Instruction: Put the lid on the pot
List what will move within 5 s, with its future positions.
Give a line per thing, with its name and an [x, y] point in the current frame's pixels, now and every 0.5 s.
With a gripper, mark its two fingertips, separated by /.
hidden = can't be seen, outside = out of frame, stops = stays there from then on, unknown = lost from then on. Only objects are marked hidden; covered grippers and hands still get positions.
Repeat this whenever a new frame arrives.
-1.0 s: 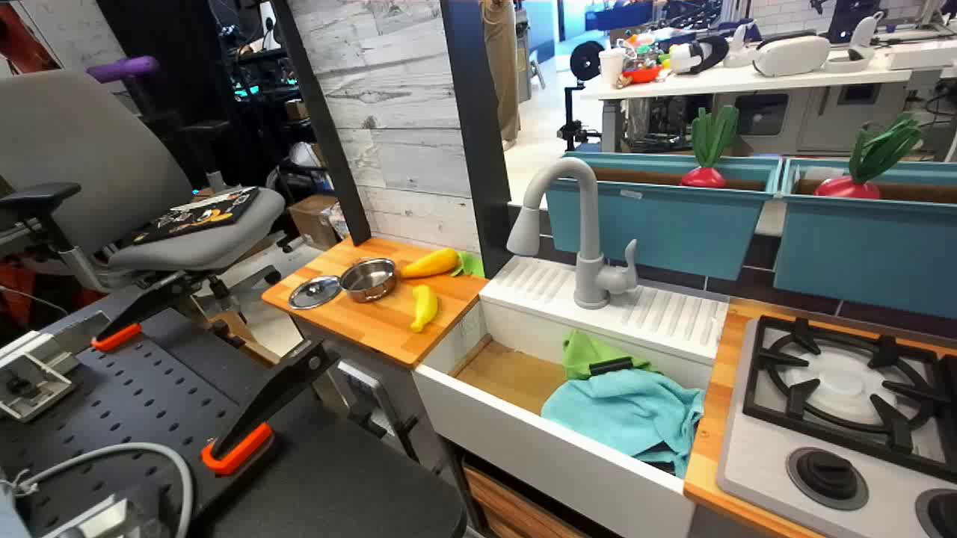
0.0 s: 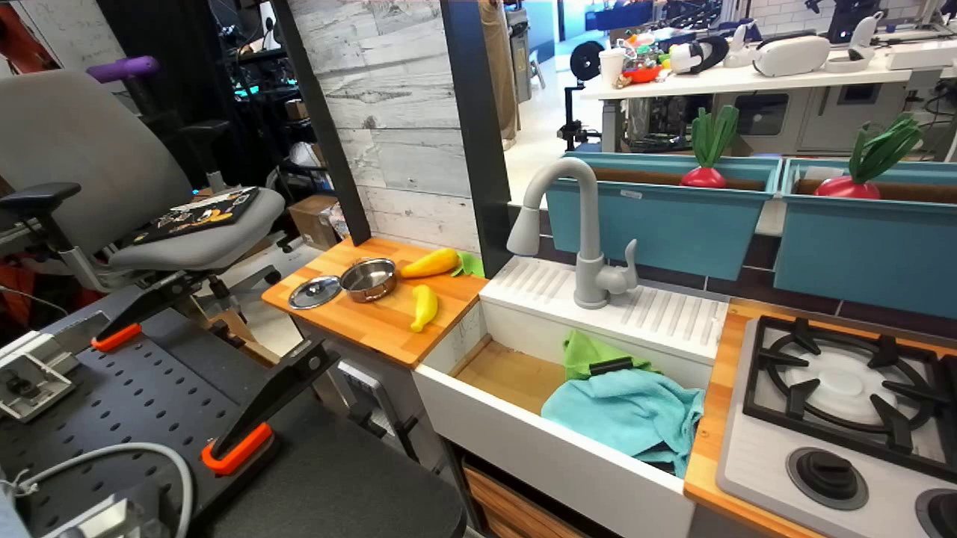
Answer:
gripper: outside outside outside [309, 145]/[257, 136] [346, 236]/[297, 221] [355, 246]/[307, 233] [349, 259]/[302, 245] [329, 289]/[287, 277] [315, 293]/[274, 285] [325, 286]/[284, 280] [328, 293]/[288, 288]

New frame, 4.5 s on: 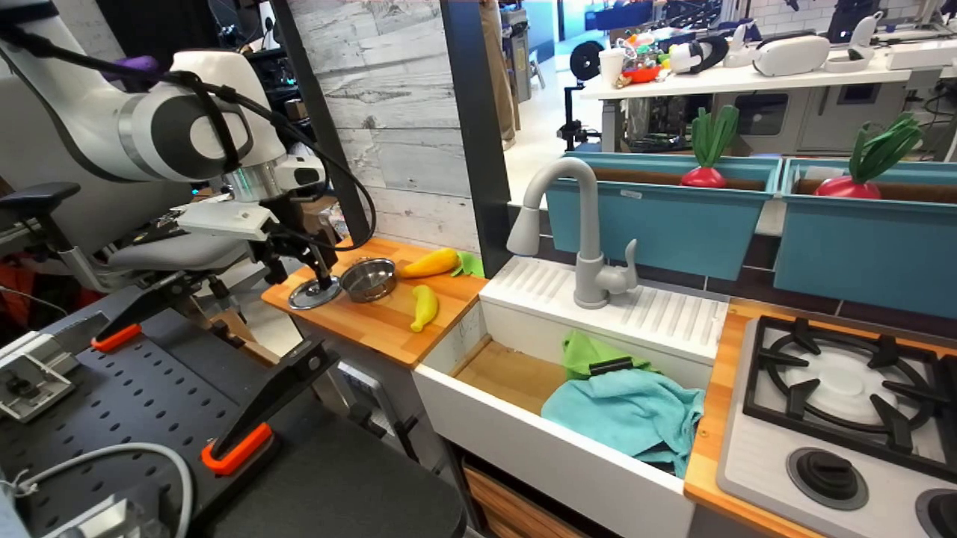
round metal lid with black knob: [314, 293] [314, 292] [314, 291] [318, 288] [316, 288] [294, 283] [298, 264] [327, 253] [349, 254] [361, 261] [368, 269]
gripper: [326, 286]/[285, 281] [328, 293]/[289, 288] [323, 294]/[304, 292] [316, 289]/[316, 289] [313, 289]/[313, 289] [288, 283]/[287, 283] [290, 266]/[289, 266] [324, 256]/[323, 256] [347, 253]/[347, 253] [358, 267]/[357, 267] [366, 272]/[365, 272]

